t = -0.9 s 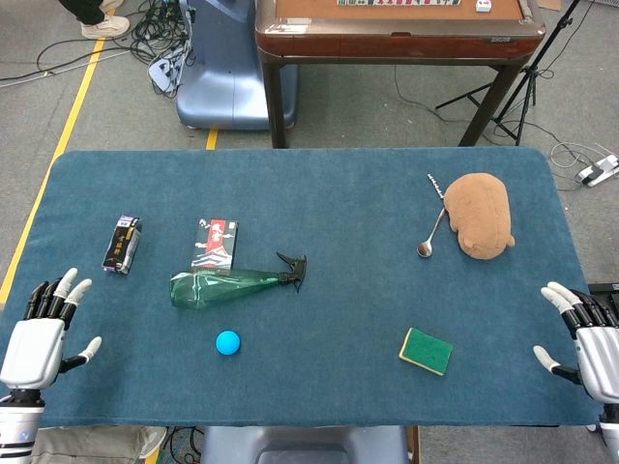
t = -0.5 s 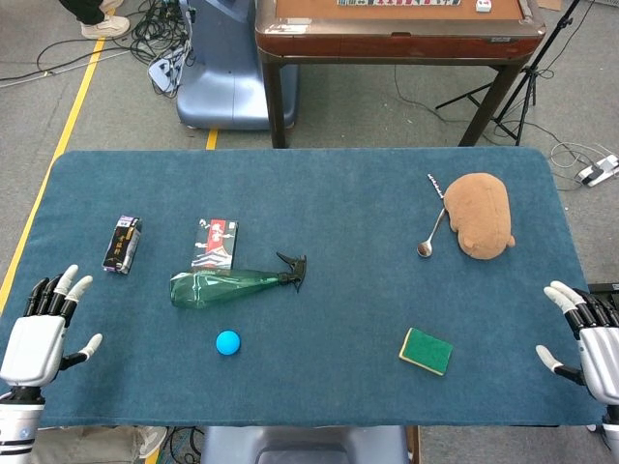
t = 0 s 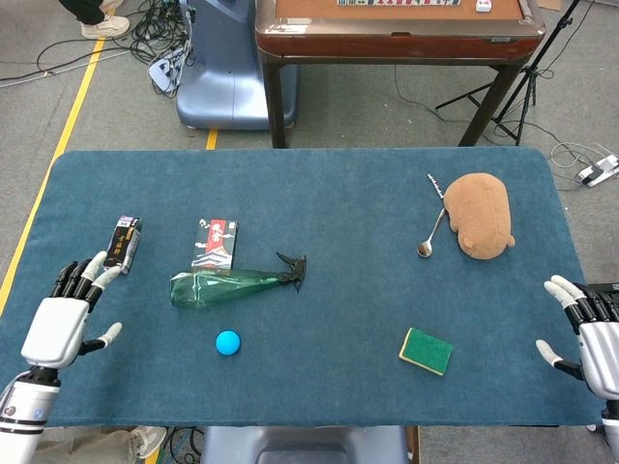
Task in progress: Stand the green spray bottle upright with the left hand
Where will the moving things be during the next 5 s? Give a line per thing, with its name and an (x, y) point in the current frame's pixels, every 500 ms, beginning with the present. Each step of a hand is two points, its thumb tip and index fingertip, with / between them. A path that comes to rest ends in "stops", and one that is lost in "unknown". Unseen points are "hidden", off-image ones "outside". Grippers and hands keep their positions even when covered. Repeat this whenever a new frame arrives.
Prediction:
green spray bottle: (232, 285) (232, 285) (232, 285) (232, 285) (232, 285) (232, 286) (237, 278) (255, 259) (287, 250) (279, 248) (271, 252)
left hand: (119, 325)/(118, 269) (176, 307)/(189, 254) (216, 303)/(233, 256) (236, 302)/(250, 260) (248, 301)/(259, 261) (252, 300)/(261, 261) (257, 293)/(264, 256) (268, 269)/(270, 236) (282, 255)/(272, 217) (284, 253)/(277, 220) (273, 257)/(262, 224)

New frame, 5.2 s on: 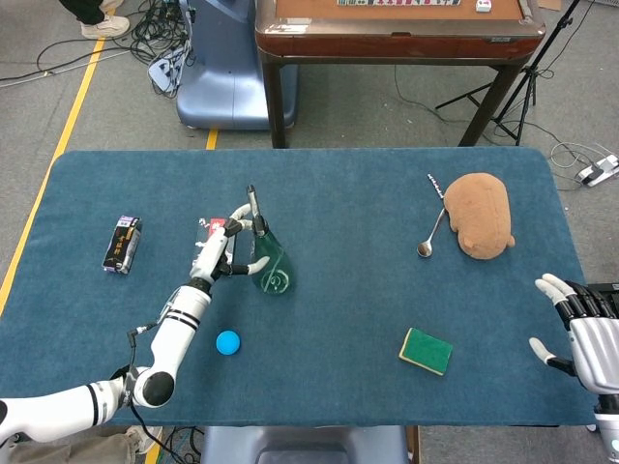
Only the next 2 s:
left hand: (268, 259)/(253, 225) (263, 263)/(250, 221) (255, 262)/(243, 216) (209, 274)/(197, 218) (159, 287)/(149, 232)

